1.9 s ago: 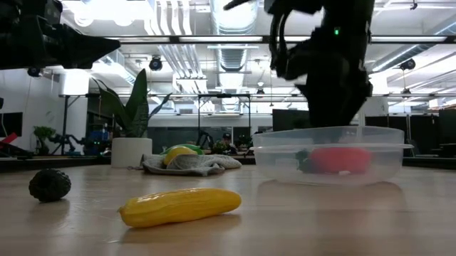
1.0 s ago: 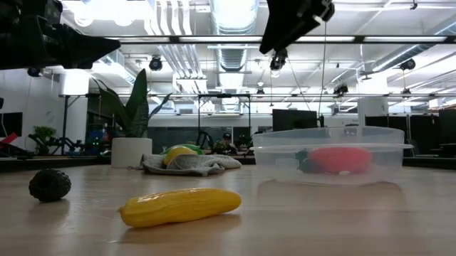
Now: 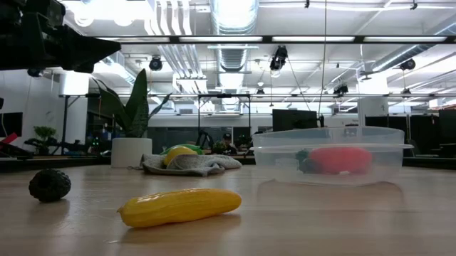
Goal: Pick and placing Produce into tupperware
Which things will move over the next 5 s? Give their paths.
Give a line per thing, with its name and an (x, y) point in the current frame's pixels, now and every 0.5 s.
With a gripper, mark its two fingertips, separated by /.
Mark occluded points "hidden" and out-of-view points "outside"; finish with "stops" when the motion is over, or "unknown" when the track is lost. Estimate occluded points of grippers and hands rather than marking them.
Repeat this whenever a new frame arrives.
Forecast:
robot's left gripper: (120, 49)/(120, 49) (121, 52)/(121, 52) (122, 54)/(122, 54) (122, 53)/(122, 53) (122, 54)/(122, 54) (136, 10)/(129, 2) (142, 13)/(132, 3) (124, 67)/(106, 60) (44, 91)/(12, 85) outside outside
robot's right gripper: outside outside (350, 19)/(350, 19) (354, 46)/(354, 46) (354, 55)/(354, 55) (354, 50)/(354, 50) (354, 54)/(354, 54) (353, 54)/(353, 54) (351, 55)/(351, 55) stops

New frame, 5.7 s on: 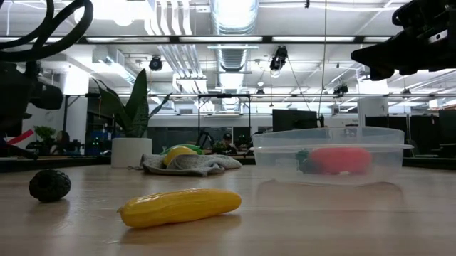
dark berry: hidden hidden hidden hidden hidden hidden (143, 106) (205, 88) (268, 94) (288, 113) (286, 135)
robot's left gripper: outside outside outside outside outside outside (107, 128)/(96, 132) (225, 76)/(220, 78) (274, 100)/(271, 102) (291, 114)/(290, 117) (291, 114)/(289, 119)

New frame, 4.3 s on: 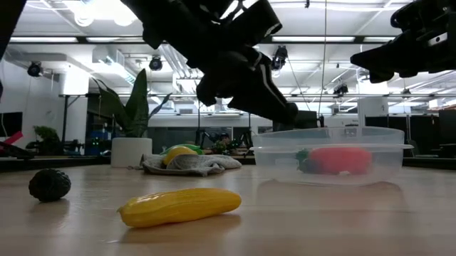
dark berry: (289, 112) (288, 116) (282, 164) (272, 167) stops
bumpy blackberry: (50, 185) (50, 185) (50, 185) (50, 185) (50, 185) (50, 185) (50, 185) (50, 185) (75, 172) (107, 157) (152, 143)
robot's left gripper: (291, 111)/(291, 114) (291, 114)/(289, 118) (288, 107)/(285, 113) (195, 52)/(178, 50) (118, 100)/(71, 103) (77, 170)/(21, 181) (82, 182)/(24, 195) (87, 183)/(31, 196) (77, 186)/(54, 191) (104, 168)/(86, 173) (177, 128)/(166, 133)

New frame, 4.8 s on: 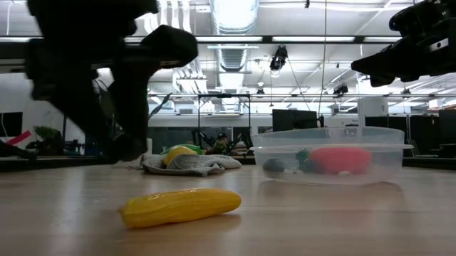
bumpy blackberry: (126, 147) (192, 137) (257, 128) (295, 124) (292, 139) (287, 162) stops
small dark fruit: (310, 166) (310, 166) (310, 166) (310, 166) (316, 166) (326, 166) stops
robot's left gripper: (142, 146)/(128, 151) (234, 103)/(226, 108) (289, 87)/(286, 91) (298, 119)/(294, 123) (298, 119)/(293, 125) (301, 108)/(292, 119) (228, 71)/(215, 72) (204, 71)/(197, 62) (207, 78)/(207, 64) (217, 88)/(224, 74) (179, 157)/(194, 146)

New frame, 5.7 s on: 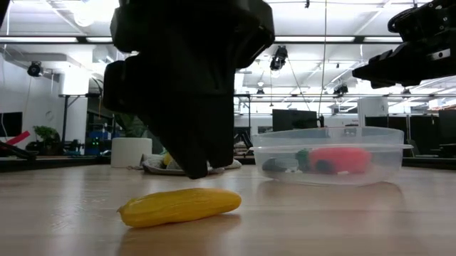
yellow squash: (180, 207) (180, 207) (164, 206) (162, 206) (160, 204) (197, 171) (244, 130) (284, 99) (296, 106) (298, 122) (301, 143)
robot's left gripper: (201, 163)/(219, 152) (186, 179)/(203, 171) (161, 201)/(177, 195) (147, 237)/(163, 236) (153, 234)/(156, 234) (190, 194)/(191, 194) (230, 138)/(230, 138) (286, 94)/(286, 94) (297, 98)/(297, 98) (296, 118)/(296, 118) (303, 118)/(304, 117)

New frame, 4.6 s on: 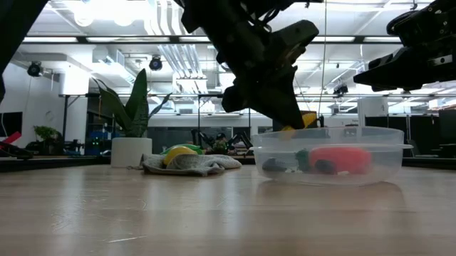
yellow squash: (298, 126) (301, 148) (296, 168) (297, 173) stops
robot's left gripper: (297, 122)/(297, 122) (302, 118)/(305, 117) (300, 118)/(310, 111) (230, 106)/(236, 106) (189, 137)/(196, 138) (176, 136)/(188, 138) (170, 145)/(181, 149) (176, 152)/(188, 155) (177, 154)/(189, 157) (179, 155)/(188, 157) (179, 157)/(185, 159)

